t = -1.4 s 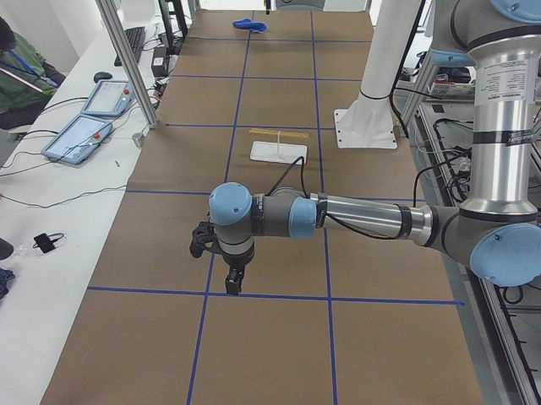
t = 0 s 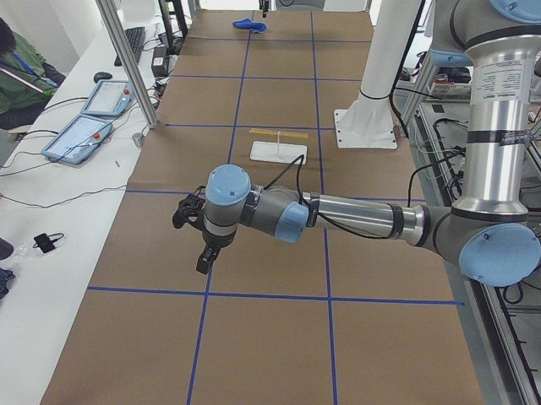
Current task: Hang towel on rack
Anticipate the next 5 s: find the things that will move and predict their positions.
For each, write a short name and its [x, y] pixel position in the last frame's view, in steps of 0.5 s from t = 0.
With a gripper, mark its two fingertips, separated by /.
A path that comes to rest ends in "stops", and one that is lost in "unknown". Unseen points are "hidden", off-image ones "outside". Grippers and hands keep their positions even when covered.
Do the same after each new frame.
blue towel: [249, 25] [249, 25] [249, 25] [249, 25] [246, 25] [243, 27] [241, 30] [240, 38] [243, 51] [245, 63] [250, 74]
robot's left gripper: [206, 268]/[221, 242] [207, 268]/[221, 241] [207, 268]/[222, 241] [208, 268]/[222, 241] [208, 268]/[222, 240] [206, 264]/[222, 238] [199, 260]/[217, 236] [190, 216]/[202, 191] [199, 164]/[201, 140] [218, 131]/[213, 109] [232, 109]/[224, 89]
robot's right gripper: [263, 19]/[260, 12] [267, 27]/[263, 19] [265, 31]/[261, 23] [259, 28]/[258, 26] [256, 26]/[256, 25] [247, 15]/[247, 14] [242, 13]/[242, 12] [245, 26]/[244, 26] [246, 35]/[246, 35] [248, 50]/[248, 50] [252, 63]/[252, 63]

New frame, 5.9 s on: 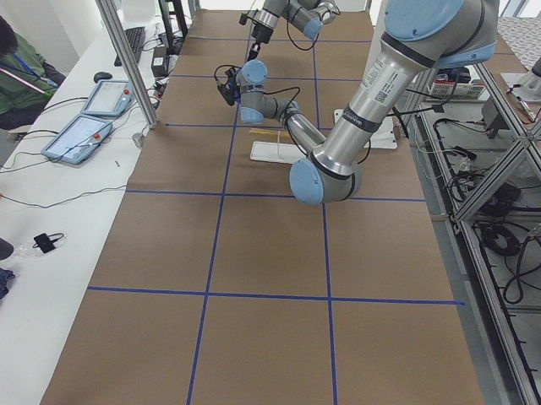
blue towel: hidden hidden hidden [245, 95] [244, 103] [248, 107] [253, 117] [258, 127] [264, 138] stops
robot's left gripper: [241, 98]/[230, 80] [245, 93]/[235, 78] [241, 85]/[240, 84] [241, 84]/[241, 83] [242, 81]/[242, 81] [247, 84]/[247, 83] [265, 91]/[265, 91] [270, 111]/[270, 111] [261, 132]/[261, 132] [250, 156]/[249, 148] [233, 181]/[234, 160]
robot's right gripper: [244, 71]/[245, 71] [244, 72]/[244, 72] [246, 74]/[246, 73] [248, 76]/[248, 75] [250, 76]/[251, 72] [245, 73]/[248, 66] [238, 62]/[240, 52] [234, 52]/[234, 42] [232, 44]/[232, 34] [235, 38]/[233, 28] [234, 27]/[232, 18]

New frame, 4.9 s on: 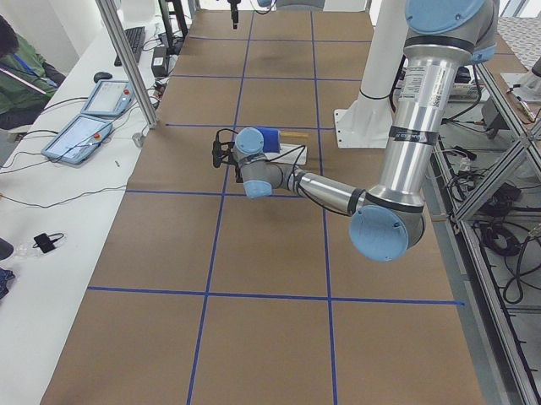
robot's left gripper: [237, 177]/[237, 155] [214, 209]/[222, 188] [194, 248]/[209, 227] [204, 290]/[221, 265] [213, 295]/[227, 267] [218, 298]/[231, 270] [214, 292]/[228, 264] stops
robot's right gripper: [234, 29]/[232, 20] [240, 19]/[238, 11] [249, 19]/[247, 11] [252, 18]/[250, 10] stops

